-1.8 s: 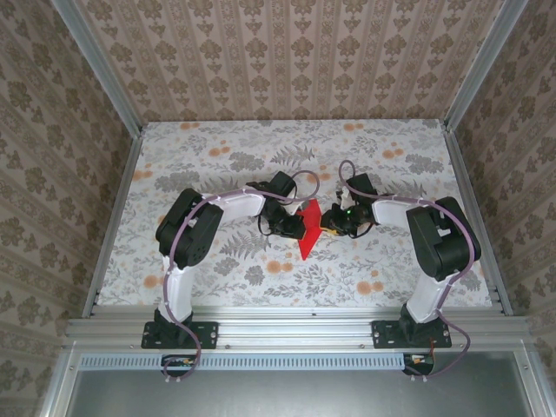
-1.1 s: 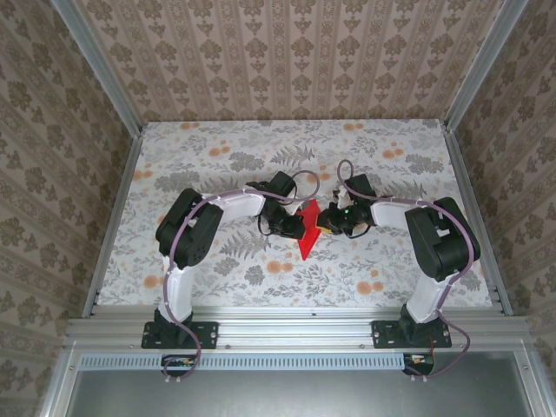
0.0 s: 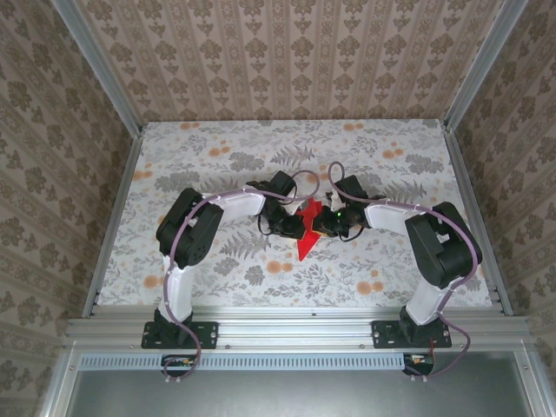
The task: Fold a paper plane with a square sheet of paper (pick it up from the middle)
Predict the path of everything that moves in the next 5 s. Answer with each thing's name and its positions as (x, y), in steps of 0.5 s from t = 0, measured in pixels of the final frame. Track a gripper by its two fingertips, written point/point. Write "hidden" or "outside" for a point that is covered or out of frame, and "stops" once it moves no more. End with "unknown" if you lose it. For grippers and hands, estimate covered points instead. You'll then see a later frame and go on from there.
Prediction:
robot's right gripper: (312, 230)/(314, 231) (309, 226)/(311, 227) (306, 223)/(307, 224) (305, 225)/(306, 226) (305, 225)/(306, 226) (302, 226)/(304, 227) (301, 228)/(302, 229) (301, 228)/(302, 229) (301, 228)/(302, 229) stops

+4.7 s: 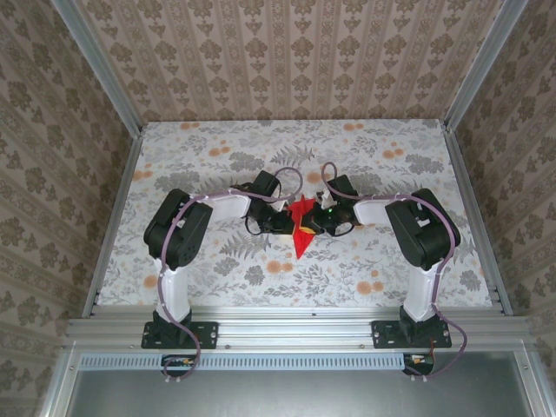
robot's left gripper: (292, 233)/(292, 233) (292, 233)/(292, 233) (292, 233)/(292, 233) (292, 233)/(292, 233) (292, 233)/(292, 233) (292, 233)/(292, 233) (293, 227)/(294, 227) (286, 222)/(292, 222) (277, 208)/(285, 208) (284, 205)/(291, 204) (284, 209)/(287, 209)
robot's right gripper: (299, 227)/(300, 228) (298, 223)/(299, 224) (296, 224)/(297, 225) (295, 225)/(296, 226) (293, 224)/(294, 225) (293, 224)/(294, 225) (292, 223)/(293, 224) (290, 221)/(292, 223) stops

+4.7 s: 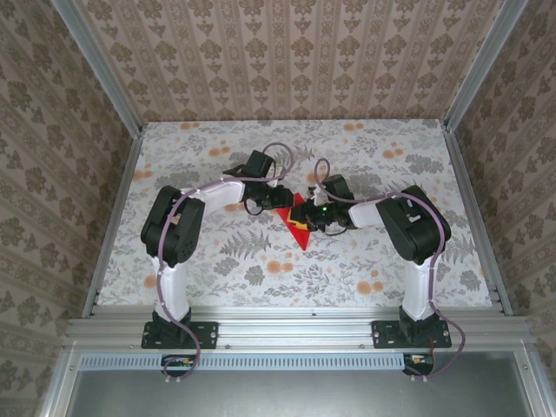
robot's left gripper: (285, 205)/(291, 204) (284, 210)/(286, 210) (282, 215)/(282, 215) (281, 215)/(281, 215) (281, 215)/(281, 215) (281, 215)/(281, 215) (281, 215)/(281, 215) (281, 215)/(281, 215) (281, 215)/(281, 215) (280, 212)/(283, 213) (274, 202)/(281, 203)
robot's right gripper: (287, 220)/(292, 224) (287, 220)/(292, 224) (287, 220)/(292, 224) (290, 226)/(295, 230) (291, 235)/(296, 239) (290, 240)/(295, 243) (289, 246)/(294, 249) (290, 252)/(295, 254) stops

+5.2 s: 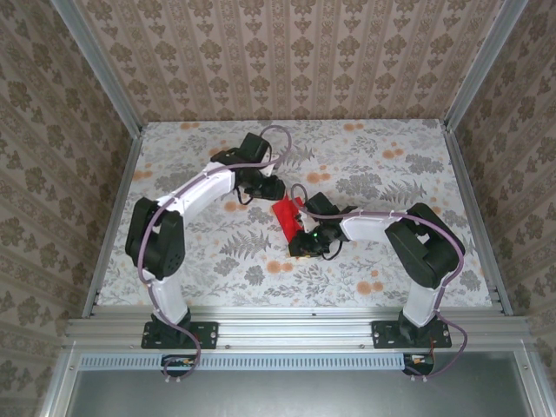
robot's left gripper: (273, 195)/(281, 196) (288, 213)/(291, 213) (287, 222)/(288, 222) (286, 226)/(287, 226) stops

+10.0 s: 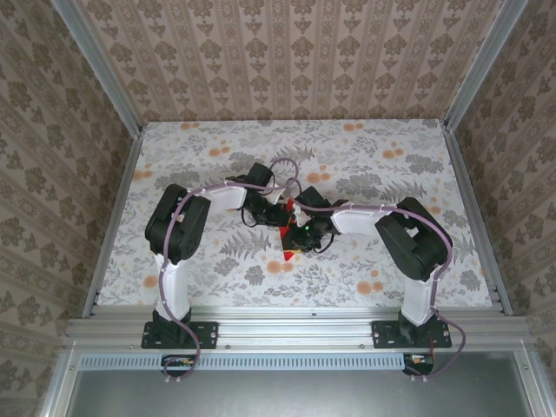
robot's left gripper: (285, 226)/(286, 226) (285, 226)/(286, 226) (282, 226)/(283, 226) (281, 214)/(282, 214) (272, 213)/(273, 213) (275, 225)/(276, 225) (281, 228)/(282, 228) stops

